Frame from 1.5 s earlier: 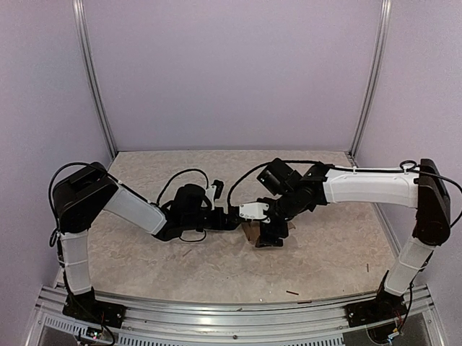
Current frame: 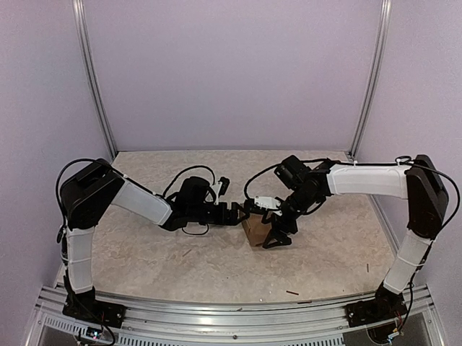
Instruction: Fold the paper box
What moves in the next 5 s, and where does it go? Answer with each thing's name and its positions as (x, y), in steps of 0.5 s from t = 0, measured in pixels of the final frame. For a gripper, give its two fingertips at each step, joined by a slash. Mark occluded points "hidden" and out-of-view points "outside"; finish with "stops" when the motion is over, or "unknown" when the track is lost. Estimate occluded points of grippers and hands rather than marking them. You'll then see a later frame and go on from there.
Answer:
brown cardboard box: (266, 225) (264, 223) (262, 220) (261, 218) (261, 218) (260, 218) (253, 224) (248, 229) stops
robot's left gripper: (230, 215)/(248, 215) (232, 212)/(250, 213) (224, 207)/(242, 210) (220, 207)/(239, 208) (212, 215)/(232, 216) (211, 218)/(230, 220) (227, 215)/(242, 216) (233, 204)/(247, 206) (217, 202)/(237, 226) (205, 213)/(224, 237) (207, 219)/(224, 245)
robot's right gripper: (264, 246)/(264, 222) (272, 214)/(276, 186) (273, 222)/(272, 207) (269, 218)/(271, 204) (276, 202)/(280, 190) (265, 199)/(269, 193) (271, 230)/(273, 224) (274, 238)/(273, 228) (260, 177)/(264, 168) (253, 204)/(255, 199) (254, 206)/(255, 204)

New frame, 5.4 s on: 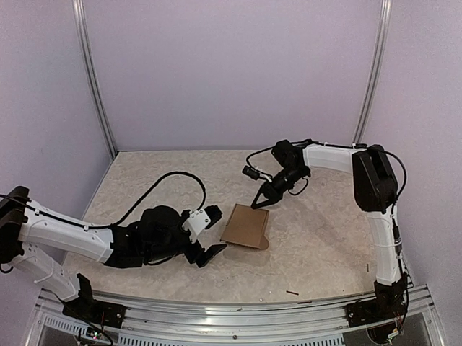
brown cardboard box: (246, 227) (258, 202) (255, 203) (255, 203) (257, 206) (260, 211) (261, 218) stops
robot's left gripper: (208, 220)/(225, 246) (208, 218)/(226, 244) (207, 203)/(228, 223) (219, 189)/(232, 203) (238, 188)/(244, 205) (243, 201)/(248, 219) (237, 209)/(243, 228) (243, 164)/(252, 178) (243, 189)/(250, 199) (252, 190)/(256, 196) (254, 189)/(256, 191)
robot's right gripper: (254, 207)/(255, 206) (261, 209)/(262, 209) (273, 209)/(274, 208) (290, 209)/(292, 202) (275, 216)/(275, 205) (273, 222)/(272, 210) (279, 237)/(277, 223) (289, 231)/(286, 214) (289, 224)/(287, 210) (283, 222)/(281, 206) (278, 218)/(278, 204)

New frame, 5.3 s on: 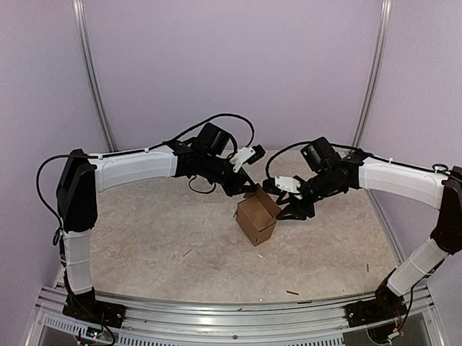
brown cardboard box: (258, 216) (258, 222) (257, 222) (257, 222) (257, 222) (257, 223) (258, 225) (258, 226) (258, 227) stops
robot's left gripper: (254, 188)/(256, 190) (253, 194)/(254, 196) (253, 195)/(254, 196) (251, 195)/(252, 196) (251, 195)/(252, 196) (249, 196)/(250, 198) (250, 198)/(251, 199) (250, 198)/(251, 199) (249, 199)/(250, 200) stops
robot's right gripper: (278, 218)/(277, 204) (276, 222)/(275, 207) (276, 223)/(275, 208) (274, 222)/(274, 208) (275, 222)/(274, 208) (276, 222)/(276, 209) (275, 225)/(275, 211) (276, 225)/(275, 211) (277, 226)/(276, 211) (276, 228)/(275, 213) (277, 230)/(276, 215)

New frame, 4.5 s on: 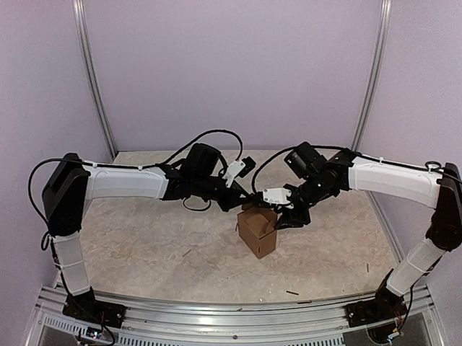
brown cardboard box: (258, 228) (257, 230) (257, 231) (257, 230) (256, 229) (256, 228) (258, 227) (266, 224) (279, 220) (273, 226) (259, 238)
robot's left gripper: (250, 200)/(251, 201) (248, 201)/(249, 202) (248, 202)/(249, 203) (247, 202)/(248, 203) (240, 199)/(248, 206) (214, 218)/(227, 227) (214, 226)/(228, 233) (216, 226)/(231, 233) (228, 224)/(243, 231) (225, 229)/(240, 236) (191, 234)/(209, 239)
robot's right gripper: (276, 228)/(275, 213) (277, 230)/(275, 215) (277, 231)/(276, 216) (277, 231)/(276, 216) (281, 235)/(279, 219) (292, 215)/(291, 193) (261, 212)/(265, 187) (284, 197)/(295, 180) (307, 210)/(318, 192) (302, 205)/(309, 188) (268, 238)/(265, 215)

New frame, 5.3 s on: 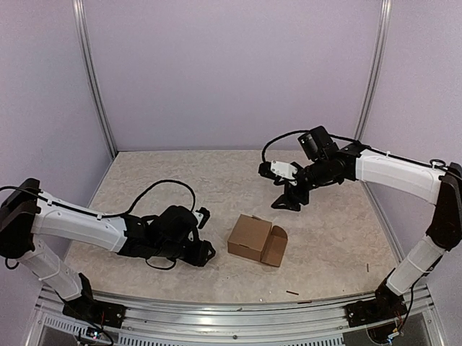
brown cardboard box: (257, 241) (262, 234) (264, 225) (263, 228) (257, 242) (254, 251) (254, 251) (253, 251) (253, 252) (253, 252) (256, 248)
robot's left gripper: (199, 247)/(214, 253) (220, 226)/(233, 233) (212, 190)/(226, 194) (220, 208)/(234, 213) (236, 208)/(248, 214) (239, 207)/(250, 215) (220, 227)/(234, 236) (237, 232)/(249, 240) (252, 214)/(258, 220) (234, 217)/(246, 225) (237, 233)/(244, 238)
robot's right gripper: (273, 206)/(276, 184) (281, 179)/(293, 158) (284, 188)/(295, 171) (277, 216)/(283, 200) (279, 237)/(282, 218) (290, 236)/(289, 213) (282, 254)/(271, 225) (280, 265)/(270, 238) (276, 262)/(269, 237) stops

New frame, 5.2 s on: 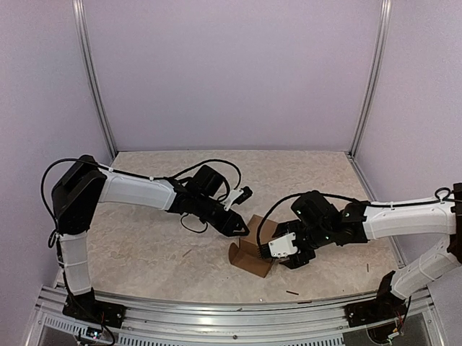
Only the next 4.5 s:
brown cardboard box: (258, 246) (259, 240) (260, 237) stops
robot's left gripper: (241, 228)/(247, 233) (248, 207)/(256, 214) (218, 230)/(228, 236) (223, 241)/(231, 244) (229, 239)/(233, 241) (232, 234)/(234, 235) (232, 232)/(236, 235) (231, 237)/(236, 240) (234, 240)/(236, 241) (235, 234)/(236, 235)
robot's right gripper: (281, 262)/(274, 237) (281, 259)/(275, 234) (276, 260)/(271, 239) (273, 255)/(270, 238) (270, 251)/(268, 236) (271, 253)/(268, 235) (275, 250)/(271, 229) (277, 250)/(272, 228) (276, 253)/(271, 232) (268, 255)/(264, 233)

